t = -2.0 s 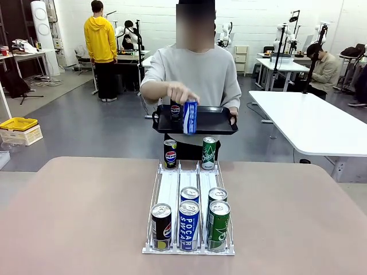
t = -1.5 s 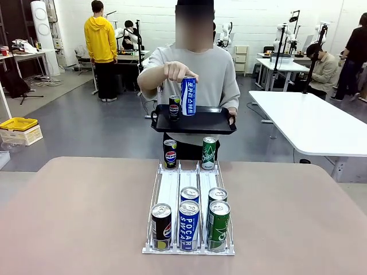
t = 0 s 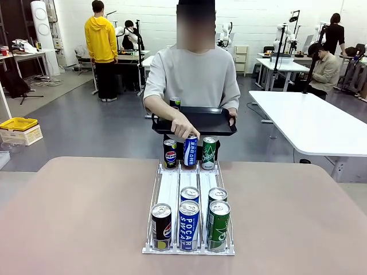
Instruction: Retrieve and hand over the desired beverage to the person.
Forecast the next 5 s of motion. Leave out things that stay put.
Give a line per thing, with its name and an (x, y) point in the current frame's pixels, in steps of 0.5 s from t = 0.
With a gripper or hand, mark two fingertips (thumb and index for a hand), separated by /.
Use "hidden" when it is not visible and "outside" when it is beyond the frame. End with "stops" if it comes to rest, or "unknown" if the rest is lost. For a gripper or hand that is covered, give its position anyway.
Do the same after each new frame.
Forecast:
black serving tray: (194, 121) (193, 121) (190, 122) (187, 122) (187, 123) (188, 121) (188, 120) (190, 118) (191, 118) stops
hand on the left: (188, 134)/(199, 139) (176, 125)/(185, 128) (161, 107)/(166, 107) outside outside outside outside outside outside outside outside
robot's left gripper: outside outside (89, 111)/(65, 106) (164, 159)/(124, 150) (185, 169)/(144, 164) (187, 171)/(145, 165) (207, 199)/(167, 192) (204, 219)/(165, 213) (204, 216)/(168, 215) (204, 209)/(169, 208) (210, 210)/(176, 210)

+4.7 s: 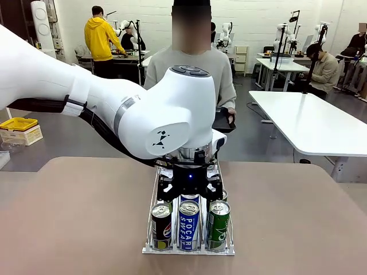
blue Pocari Sweat can: (189, 226) (189, 226) (189, 226) (189, 226) (189, 226) (189, 226) (189, 226) (189, 226) (189, 226) (189, 216) (187, 174)
blue Pocari Sweat can: (189, 210) (189, 210) (189, 210) (189, 210) (189, 210) (189, 210) (189, 210) (189, 210) (189, 210) (189, 214) (189, 220)
robot's left gripper: (207, 209)/(172, 209) (210, 210)/(176, 210) (212, 209)/(178, 210) (212, 205)/(178, 206) (207, 209)/(173, 209) (206, 211)/(173, 211) (204, 213)/(175, 213) (200, 215)/(181, 215) (198, 216)/(182, 215) (202, 214)/(181, 211) (200, 157)/(178, 152)

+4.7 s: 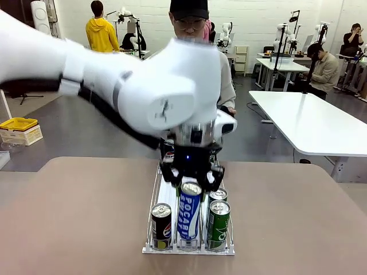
blue Pocari Sweat can: (189, 211) (186, 150) (184, 113) (185, 114) (185, 116) (185, 116) (186, 119) (187, 122) (188, 125) (189, 128) (189, 130)
blue Pocari Sweat can: (189, 217) (189, 222) (189, 225) stops
black serving tray: (190, 117) (189, 114) (188, 116) (186, 124) (185, 132) (183, 138) stops
black Pepsi can: hidden hidden (166, 103) (163, 110) (159, 116) (157, 121) stops
hand on the left: outside outside (140, 110)/(144, 116) (133, 117)/(138, 124) (126, 125)/(132, 133) (122, 130)/(128, 138) stops
hand on the right: (235, 112)/(230, 120) (235, 109)/(230, 117) (237, 110)/(231, 118) (240, 118)/(234, 127) (244, 125)/(237, 136) (246, 130)/(239, 141) (245, 130)/(238, 141) (245, 130)/(237, 142) stops
robot's left gripper: (202, 200)/(181, 195) (198, 125)/(175, 123) (194, 102)/(175, 102) (196, 105)/(177, 106) (196, 105)/(177, 105) (196, 105)/(177, 105) (196, 103)/(178, 103) (198, 109)/(181, 109) (197, 115)/(180, 114) (198, 118)/(181, 117) (200, 117)/(180, 116)

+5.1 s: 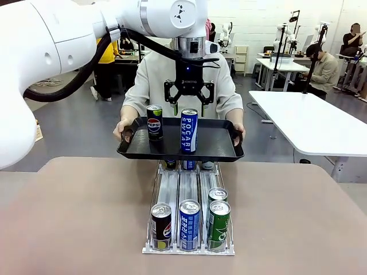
blue Pocari Sweat can: (189, 131) (190, 128) (196, 119) (210, 109) (239, 101) (266, 97) (284, 98) (291, 101) (302, 106) (313, 110) (324, 115)
black serving tray: (181, 140) (183, 137) (188, 129) (200, 120) (223, 111) (248, 108) (267, 110) (279, 113) (293, 117) (307, 121) (316, 126)
black Pepsi can: (155, 123) (156, 121) (161, 113) (175, 106) (203, 100) (236, 99) (262, 102) (279, 108) (295, 114) (311, 120) (322, 124)
hand on the left: (120, 132)/(127, 140) (121, 130)/(127, 138) (126, 123)/(132, 130) (143, 116)/(147, 124) (179, 111)/(182, 119) (220, 110)/(223, 118) (258, 113)/(257, 119) (284, 117)/(282, 122) (305, 124)/(307, 130) (325, 131)/(330, 137) (336, 135)/(343, 142)
hand on the right: (243, 132)/(236, 144) (244, 129)/(237, 140) (245, 121)/(240, 131) (251, 110)/(248, 120) (262, 98)/(265, 108) (274, 94)/(277, 103) (276, 94)/(275, 101) (273, 97)/(272, 103) (281, 102)/(279, 107) (290, 107)/(286, 111) (300, 111)/(295, 115)
robot's left gripper: (202, 116)/(178, 115) (204, 115)/(176, 114) (207, 97)/(177, 96) (190, 67)/(155, 62) (117, 111)/(89, 105) (102, 127)/(76, 128) (104, 126)/(77, 126) (103, 126)/(76, 125) (84, 109)/(63, 111) (17, 90)/(7, 98) outside

